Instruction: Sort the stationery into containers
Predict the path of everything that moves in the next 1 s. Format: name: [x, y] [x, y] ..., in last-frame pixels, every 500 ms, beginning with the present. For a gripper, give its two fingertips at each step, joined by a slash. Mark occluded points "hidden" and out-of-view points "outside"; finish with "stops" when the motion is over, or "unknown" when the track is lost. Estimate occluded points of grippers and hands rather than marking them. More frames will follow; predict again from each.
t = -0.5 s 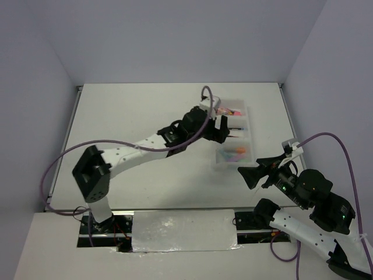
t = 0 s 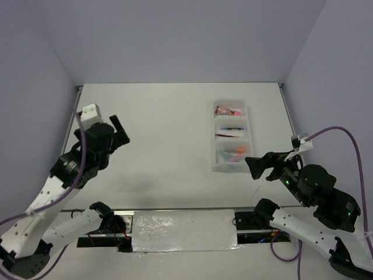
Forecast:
robot's left gripper: [101, 138]/[123, 129] [76, 156]/[100, 147] [74, 157]/[98, 148]
robot's right gripper: [245, 155]/[265, 152] [258, 154]/[280, 153] [261, 156]/[284, 155]

